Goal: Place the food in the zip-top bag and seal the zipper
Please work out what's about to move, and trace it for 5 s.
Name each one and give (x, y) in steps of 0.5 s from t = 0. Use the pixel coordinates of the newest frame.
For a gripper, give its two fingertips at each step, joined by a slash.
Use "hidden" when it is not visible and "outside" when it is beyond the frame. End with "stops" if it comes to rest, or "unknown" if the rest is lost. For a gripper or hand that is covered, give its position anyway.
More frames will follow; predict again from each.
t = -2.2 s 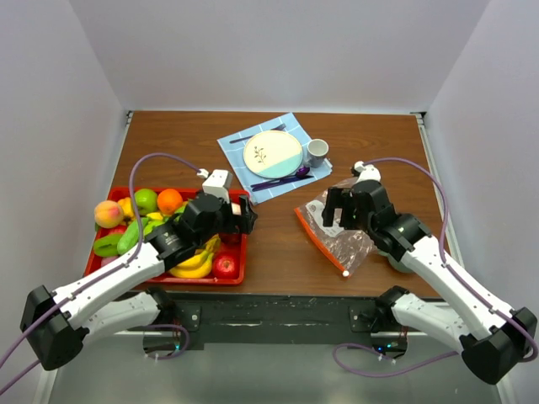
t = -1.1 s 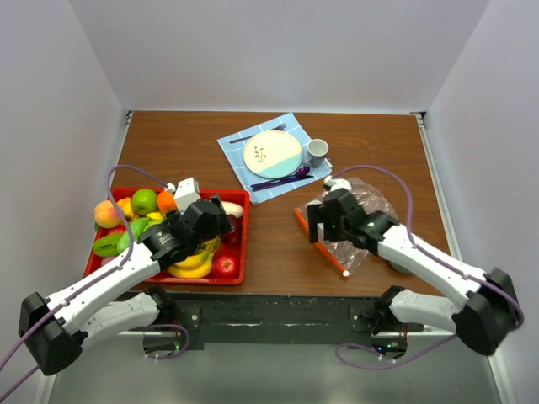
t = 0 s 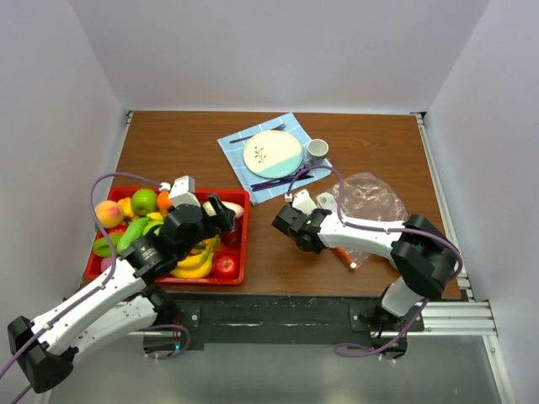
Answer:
clear zip-top bag with orange zipper: (355, 218) (357, 217) (357, 217) (358, 217) (359, 214) (351, 209) (327, 206) (321, 214) (322, 217) stops
robot's left gripper: (207, 218)/(232, 212) (239, 220)/(256, 217) (245, 217)/(262, 216) (244, 217)/(261, 215) (244, 216)/(260, 215) (246, 219)/(261, 218) (261, 221)/(277, 222) (277, 213)/(290, 213) (285, 217)/(285, 217) (276, 218)/(288, 220) (225, 222)/(248, 218)
robot's right gripper: (326, 234)/(328, 232) (315, 215)/(322, 213) (320, 228)/(336, 221) (325, 229)/(340, 221) (334, 220)/(340, 217) (327, 210)/(327, 209) (306, 208)/(307, 208) (300, 210)/(300, 210) (317, 205)/(317, 205) (303, 214)/(303, 214) (301, 215)/(301, 215)

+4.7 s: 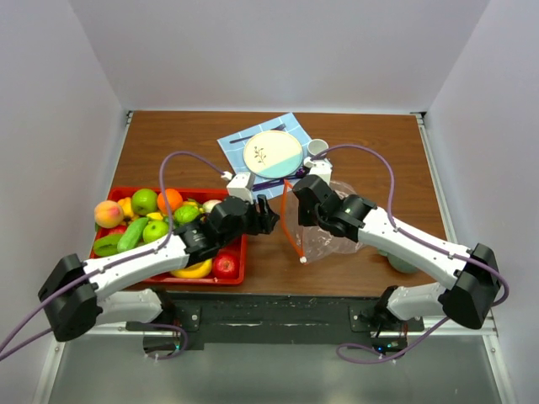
smooth light green fruit: (157, 232) (157, 232) (157, 232) (157, 233) (158, 234) (159, 235) (162, 229) (165, 224) (196, 207) (258, 204) (286, 211)
robot's left gripper: (260, 214)/(277, 216) (198, 231)/(223, 225) (196, 238)/(213, 235) (193, 233)/(218, 228) (143, 225)/(171, 208) (134, 234)/(160, 215) (142, 241)/(166, 222) (147, 230)/(165, 216) (172, 204)/(192, 196) (257, 200)/(274, 200) (280, 206)/(295, 207)

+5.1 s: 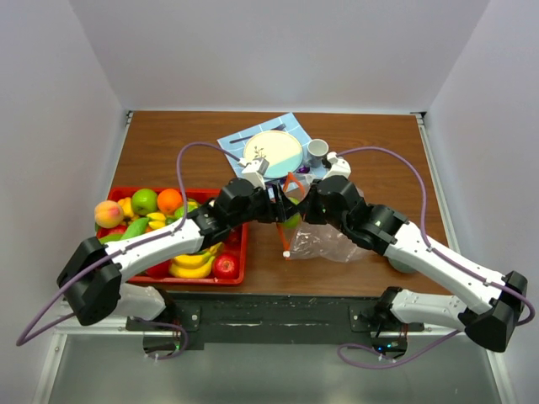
clear zip-top bag with orange zipper: (321, 221) (313, 221) (313, 221) (313, 221) (313, 221) (313, 221) (312, 220) (313, 218) (311, 217) (310, 220) (311, 225)
smooth light green fruit: (289, 213) (307, 223) (327, 230) (338, 236) (339, 237) (339, 237) (338, 236) (337, 234) (337, 234) (338, 235) (342, 236)
dark maroon fruit: (229, 228) (229, 228) (229, 228) (229, 228) (229, 228) (228, 223) (262, 206) (290, 220) (312, 229) (314, 231) (317, 234)
robot's left gripper: (282, 208)/(298, 209) (277, 211)/(300, 212) (252, 202)/(276, 203) (206, 224)/(232, 218) (214, 228)/(238, 223) (214, 219)/(235, 215) (250, 201)/(270, 201) (276, 208)/(301, 210) (254, 200)/(281, 201) (197, 259)/(226, 251) (202, 268)/(230, 260)

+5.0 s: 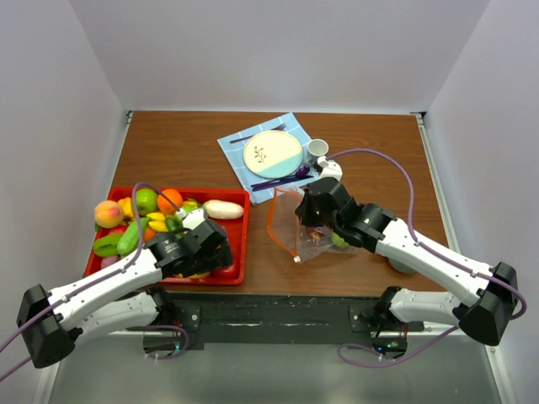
red apple: (225, 266) (225, 265) (226, 257) (246, 227) (280, 210) (289, 211) (294, 229) (292, 232) stops
robot's left gripper: (201, 268)/(230, 260) (212, 267)/(237, 261) (214, 259)/(237, 256) (226, 228)/(250, 225) (268, 206)/(289, 204) (274, 199)/(301, 197) (238, 213)/(266, 204) (166, 242)/(191, 221) (148, 255)/(172, 232) (143, 266)/(166, 243) (145, 271)/(169, 248)
robot's right gripper: (297, 211)/(297, 211) (297, 211)/(297, 211) (297, 211)/(297, 211) (296, 211)/(296, 211) (296, 208)/(296, 208) (300, 204)/(300, 204) (298, 205)/(298, 205) (290, 207)/(290, 207) (288, 213)/(288, 213) stops

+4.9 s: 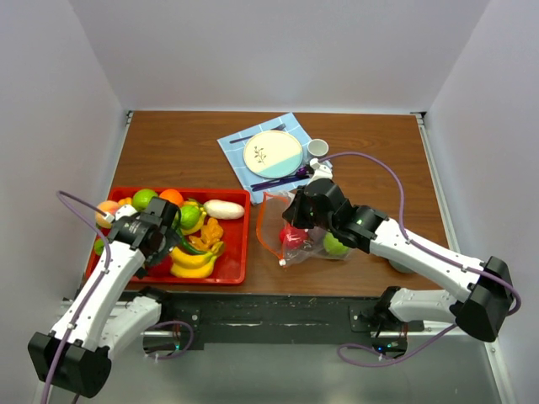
clear zip-top bag with orange zipper: (303, 229) (303, 229) (303, 229) (303, 229) (301, 225) (298, 222) (299, 226) (298, 220) (301, 206) (308, 217) (307, 218)
smooth light green fruit: (336, 242) (336, 242) (336, 242) (336, 242) (331, 243) (325, 245) (325, 253) (317, 250) (322, 233) (336, 239) (332, 245)
dark maroon fruit: (315, 235) (315, 235) (315, 235) (315, 235) (314, 233) (312, 230) (315, 233) (310, 229) hidden (322, 222) (320, 225)
red apple: (293, 236) (293, 236) (293, 236) (293, 235) (293, 232) (293, 229) (296, 235) (299, 233) (304, 221) (315, 232) (312, 233)
red and yellow mango: (157, 263) (158, 259) (169, 242) (200, 221) (246, 210) (285, 208) (293, 210) (307, 201) (308, 187) (309, 198) (312, 200)
robot's left gripper: (144, 269)/(168, 247) (152, 265)/(166, 252) (155, 245)/(173, 231) (190, 219)/(209, 211) (251, 210)/(268, 208) (275, 203)/(293, 201) (280, 199)/(302, 197) (270, 199)/(292, 199) (189, 202)/(216, 192) (172, 216)/(199, 203) (172, 219)/(197, 207)
robot's right gripper: (284, 215)/(284, 215) (284, 215)/(284, 215) (284, 215)/(284, 215) (284, 213)/(284, 213) (286, 208)/(286, 208) (295, 206)/(295, 206) (299, 208)/(299, 208) (307, 197)/(307, 197) (315, 184)/(315, 184) (315, 194)/(315, 194) (313, 196)/(313, 196)

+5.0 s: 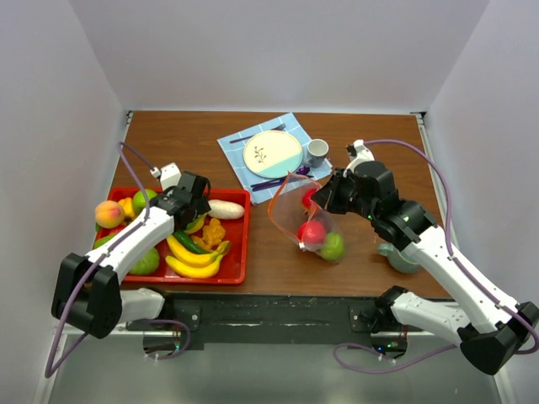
bumpy green lime: (187, 215) (190, 211) (218, 203) (273, 207) (290, 225) stops
robot's left gripper: (172, 219)/(196, 207) (178, 212)/(195, 205) (199, 199)/(216, 196) (269, 194)/(284, 196) (282, 199)/(307, 204) (178, 197)/(204, 182) (167, 236)/(190, 217) (172, 235)/(187, 223) (167, 231)/(186, 217) (163, 218)/(184, 201) (165, 215)/(179, 203)
robot's right gripper: (313, 196)/(313, 196) (312, 197)/(312, 197) (311, 196)/(311, 196) (307, 199)/(307, 199) (308, 199)/(308, 199) (306, 198)/(306, 198) (303, 200)/(303, 200) stops

